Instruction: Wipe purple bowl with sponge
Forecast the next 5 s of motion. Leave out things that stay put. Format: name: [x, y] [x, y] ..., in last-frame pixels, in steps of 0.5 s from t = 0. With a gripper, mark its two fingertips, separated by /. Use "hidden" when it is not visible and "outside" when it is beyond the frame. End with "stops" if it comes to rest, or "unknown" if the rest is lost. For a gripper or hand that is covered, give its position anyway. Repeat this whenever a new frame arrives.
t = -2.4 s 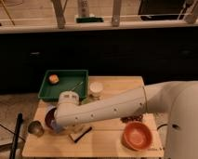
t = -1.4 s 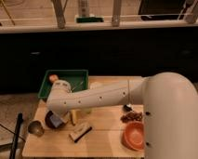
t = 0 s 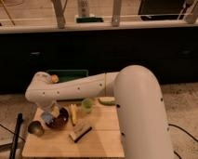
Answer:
blue sponge: [47, 117] [56, 122] [60, 117] [54, 112] [47, 119] [59, 122] [62, 115] [56, 113] [56, 120] [62, 123] [62, 115]
robot's right gripper: [49, 115]/[47, 115] [58, 123]/[57, 122] [64, 115]/[63, 114] [56, 110]/[55, 109] [48, 118]/[47, 118] [61, 123]/[60, 122] [64, 113]/[63, 112] [54, 111]/[53, 110] [50, 120]/[49, 119] [64, 122]/[62, 122] [65, 113]/[64, 113]

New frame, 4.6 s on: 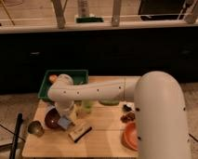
blue sponge: [64, 122] [62, 113] [52, 111] [52, 117] [55, 119] stops
robot's right gripper: [66, 121]/[64, 121] [63, 112]/[62, 111] [52, 110]/[51, 110] [52, 117]/[51, 117] [57, 117]/[55, 116] stops

